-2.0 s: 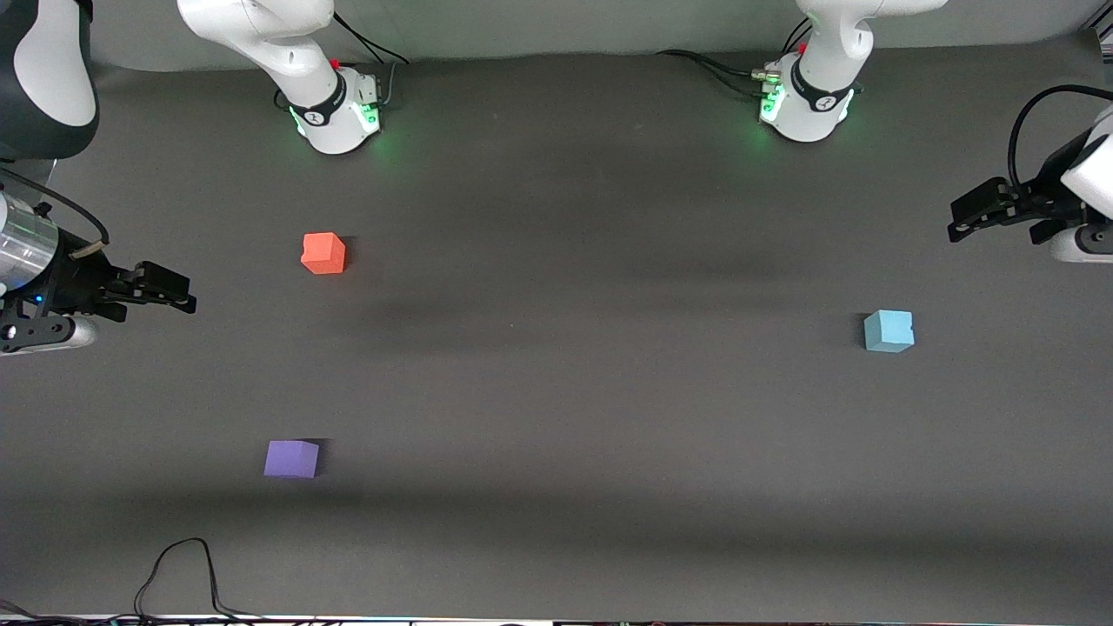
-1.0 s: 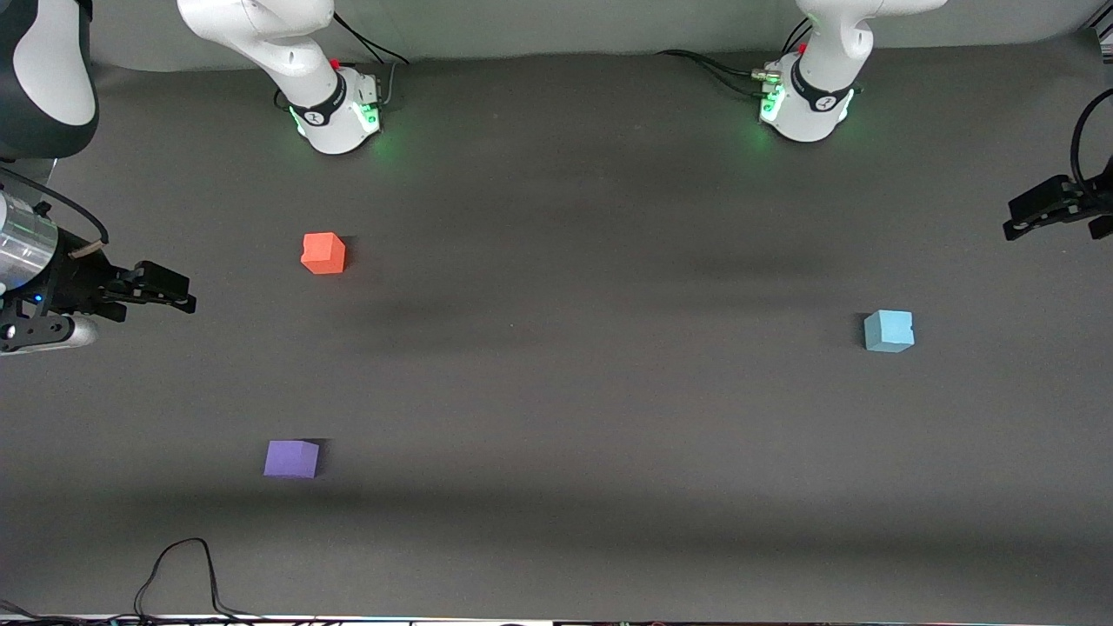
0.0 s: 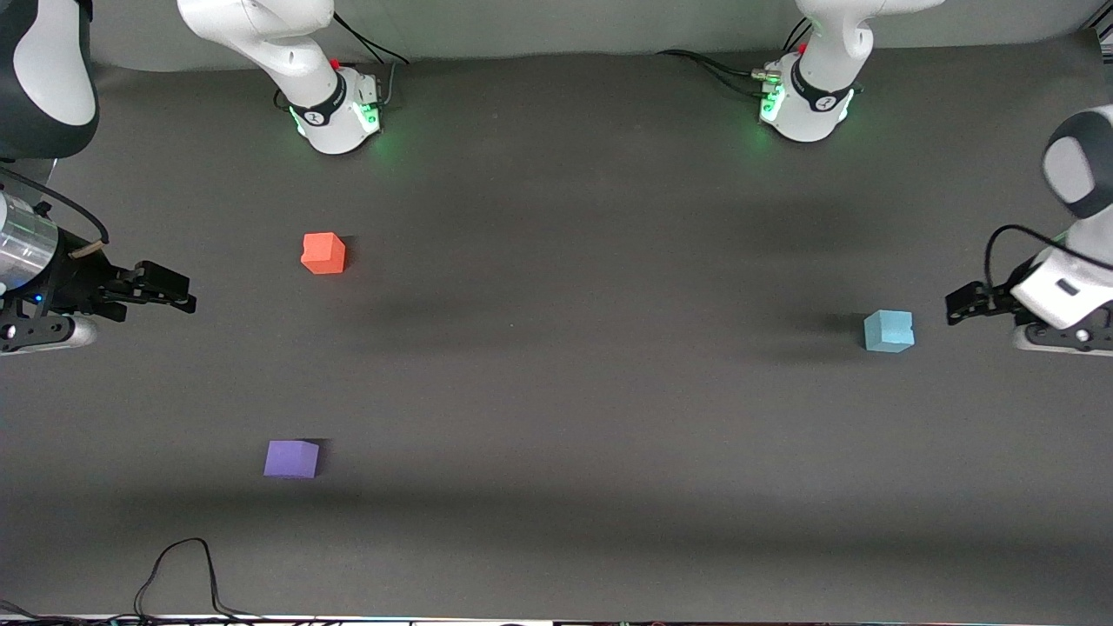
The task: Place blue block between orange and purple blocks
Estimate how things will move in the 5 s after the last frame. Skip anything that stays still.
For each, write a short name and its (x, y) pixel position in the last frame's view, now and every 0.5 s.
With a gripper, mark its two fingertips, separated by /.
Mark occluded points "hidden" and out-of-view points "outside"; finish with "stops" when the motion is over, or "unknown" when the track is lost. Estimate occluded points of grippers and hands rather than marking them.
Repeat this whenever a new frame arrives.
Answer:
light blue block: (889, 330) (889, 330) (889, 330) (906, 329) (922, 328) (938, 327) (814, 320) (636, 307) (528, 302) (517, 304) (517, 304)
robot's left gripper: (953, 320)/(1016, 323) (900, 342)/(953, 346) (878, 342)/(928, 346) (873, 335)/(914, 339) (880, 335)/(907, 337) (933, 333)/(964, 336) (820, 332)/(853, 331) (609, 312)/(640, 308) (509, 303)/(534, 301) (504, 308)/(527, 307) (492, 312)/(537, 308)

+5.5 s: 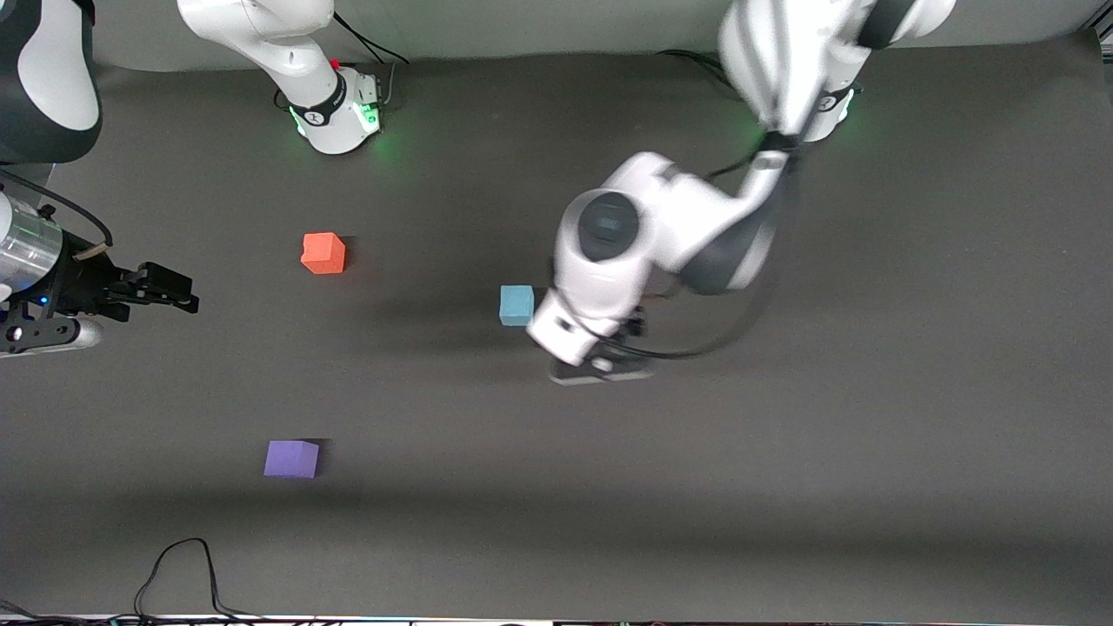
light blue block: (517, 304) (517, 304) (517, 304) (517, 304) (517, 304) (517, 304) (517, 304) (517, 304) (511, 311) (484, 296) (405, 301)
robot's left gripper: (558, 347)/(615, 341) (782, 362)/(846, 358) (942, 315)/(1012, 314) (973, 256)/(1049, 254) (973, 241)/(1051, 241) (971, 226)/(1048, 225) (969, 226)/(1049, 227) (966, 226)/(1046, 227) (960, 227)/(1039, 228) stops
robot's right gripper: (130, 314)/(194, 307) (232, 296)/(295, 289) (387, 249)/(447, 239) (460, 257)/(512, 250) (489, 281)/(535, 277) (494, 297)/(538, 294) (493, 308)/(536, 306) (500, 310)/(530, 308) (498, 318)/(525, 317) (470, 297)/(503, 295) (375, 304)/(412, 301)

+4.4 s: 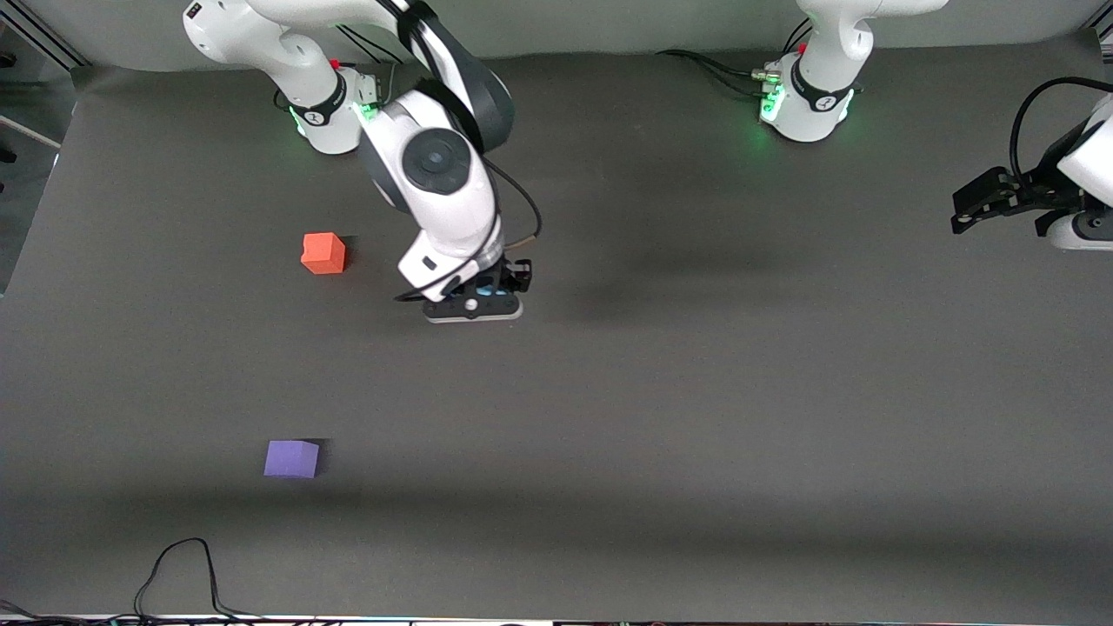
light blue block: (492, 296) (413, 299) (333, 316) (253, 333) (229, 342) (267, 340) (292, 342) (306, 346) stops
robot's right gripper: (475, 299)/(507, 297) (389, 303)/(426, 300) (237, 323)/(276, 319) (194, 344)/(230, 340) (222, 348)/(252, 345) (260, 340)/(287, 337) (285, 348)/(310, 345) (294, 351)/(319, 349) (290, 351)/(331, 348) (270, 355)/(314, 352) (216, 335)/(267, 330)

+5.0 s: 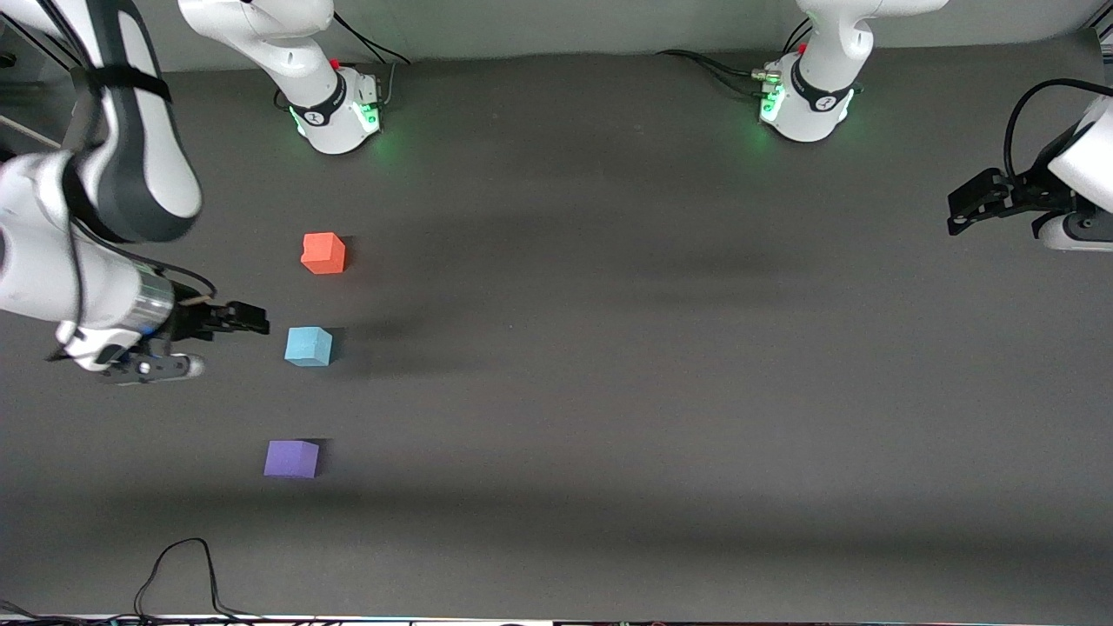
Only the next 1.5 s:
robot's right gripper: (214, 335)/(266, 329) (167, 310)/(228, 299) stops

